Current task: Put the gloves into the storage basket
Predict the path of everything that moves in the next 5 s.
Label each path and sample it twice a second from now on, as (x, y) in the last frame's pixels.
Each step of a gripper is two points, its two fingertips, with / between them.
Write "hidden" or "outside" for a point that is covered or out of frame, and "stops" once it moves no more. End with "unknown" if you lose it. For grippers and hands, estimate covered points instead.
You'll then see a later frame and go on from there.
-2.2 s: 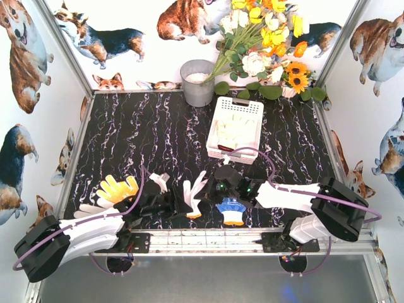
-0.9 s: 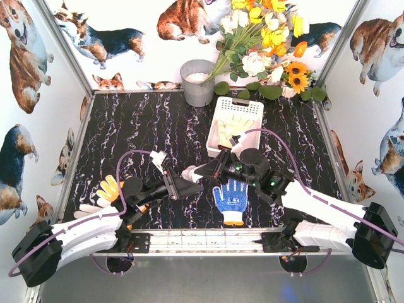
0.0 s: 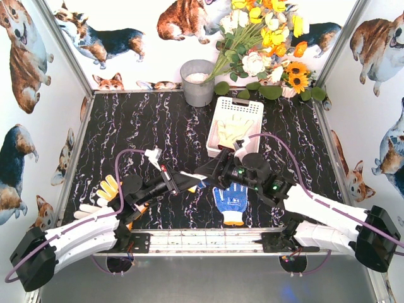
white glove with orange cuff: (195, 181) (197, 179) (207, 175) (227, 173) (232, 173) (230, 173) (233, 182) (235, 192) (236, 198) (236, 200) (237, 201)
robot's left gripper: (201, 180)/(201, 180) (203, 179)/(203, 179) (212, 178)/(212, 178) (228, 184)/(228, 184) (231, 182)/(231, 182) (231, 184)/(231, 184) (236, 195)/(238, 195) (234, 199)/(242, 197) (224, 207)/(235, 205) (227, 206)/(233, 204) (222, 200)/(228, 199)
robot's right gripper: (196, 171)/(202, 178) (191, 170)/(198, 178) (205, 167)/(207, 170) (233, 163)/(233, 163) (231, 165)/(231, 165) (225, 163)/(225, 163) (232, 170)/(232, 170) (234, 181)/(234, 181) (234, 182)/(234, 182) (232, 181)/(237, 182) (236, 189)/(242, 192)

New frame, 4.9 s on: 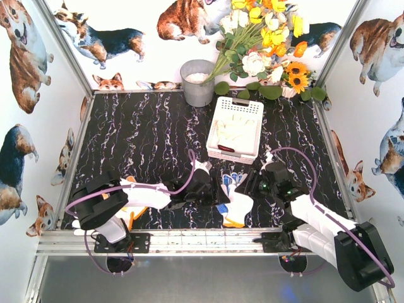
white glove with orange cuff: (237, 201) (237, 201) (238, 201) (237, 200) (234, 200) (231, 200) (230, 200) stops
robot's left gripper: (222, 203)/(229, 201) (221, 196)/(226, 194) (225, 195)/(228, 194) (223, 194)/(223, 194) (221, 191)/(221, 191) (218, 192)/(218, 192) (218, 193)/(218, 193) (217, 196)/(217, 196) (216, 198)/(216, 198) (214, 198)/(214, 198) (208, 192)/(215, 191)
robot's right gripper: (236, 190)/(242, 192) (237, 189)/(243, 191) (239, 188)/(244, 190) (243, 188)/(243, 188) (242, 185)/(243, 185) (241, 184)/(242, 184) (241, 182)/(241, 182) (242, 183)/(242, 183) (242, 185)/(242, 185) (240, 182)/(241, 182) (240, 171)/(248, 172)

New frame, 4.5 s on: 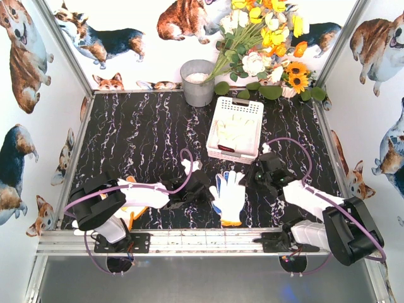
robot's left gripper: (214, 198)/(214, 198) (208, 193)/(215, 192) (222, 194)/(225, 194) (223, 202)/(224, 202) (218, 207)/(218, 207) (219, 201)/(221, 202) (218, 200)/(219, 200) (216, 204)/(217, 204) (216, 204)/(216, 204) (214, 205)/(215, 205) (211, 201)/(215, 202)
robot's right gripper: (240, 182)/(241, 182) (241, 171)/(249, 172) (231, 177)/(236, 178) (222, 180)/(223, 181) (214, 182)/(215, 182) (217, 177)/(222, 177) (221, 175)/(225, 174) (223, 178)/(224, 178) (222, 176)/(222, 176) (219, 179)/(219, 179) (215, 173)/(221, 172)

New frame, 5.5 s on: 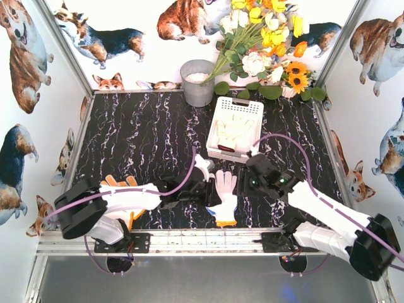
robot's left gripper: (218, 200)/(221, 201) (219, 209)/(221, 209) (219, 210)/(220, 210) (219, 210)/(220, 210) (213, 201)/(219, 205) (214, 204)/(223, 221) (218, 205)/(224, 221) (223, 212)/(223, 212) stops
robot's right gripper: (233, 193)/(243, 193) (231, 217)/(241, 219) (231, 221)/(237, 223) (231, 222)/(232, 223) (229, 216)/(229, 216) (226, 210)/(226, 210) (226, 210)/(226, 210) (225, 207)/(227, 209) (226, 194)/(237, 206) (220, 194)/(230, 207) (213, 198)/(220, 207)

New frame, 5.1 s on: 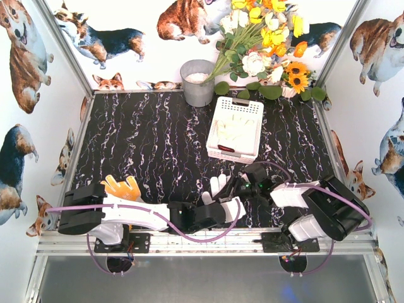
white glove with orange cuff: (219, 198) (215, 196) (221, 150) hidden hidden hidden hidden hidden hidden (231, 124) (231, 124)
robot's left gripper: (223, 213)/(223, 213) (221, 209)/(221, 209) (221, 159)/(221, 160) (224, 137)/(224, 137) (224, 123)/(224, 123) (223, 122)/(223, 122) (225, 127)/(225, 127) (227, 132)/(227, 133) (229, 135)/(232, 141) (223, 124)/(228, 129) (225, 129)/(229, 132)
robot's right gripper: (214, 199)/(218, 206) (213, 193)/(214, 193) (221, 142)/(222, 142) (226, 128)/(226, 129) (225, 114)/(226, 114) (223, 112)/(223, 112) (222, 115)/(223, 116) (224, 120)/(224, 120) (227, 124)/(227, 124) (227, 127)/(227, 127) (228, 126)/(232, 126)

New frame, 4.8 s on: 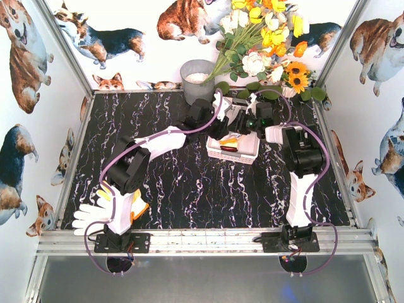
white glove with orange cuff: (231, 124) (232, 124) (233, 127) (234, 128) (235, 130) (235, 131) (234, 133) (234, 134) stops
robot's left gripper: (225, 128)/(228, 131) (227, 128)/(230, 130) (231, 138)/(233, 139) (232, 144)/(233, 144) (232, 145)/(233, 146) (231, 147)/(232, 148) (231, 149)/(232, 150) (232, 150)/(232, 151) (232, 150)/(232, 151) stops
robot's right gripper: (227, 128)/(230, 128) (232, 124)/(237, 124) (237, 126)/(241, 126) (239, 126)/(243, 127) (243, 118)/(249, 119) (246, 109)/(252, 109) (242, 119)/(249, 121) (238, 123)/(244, 125) (241, 112)/(246, 114) (242, 118)/(246, 119) (239, 118)/(243, 120)

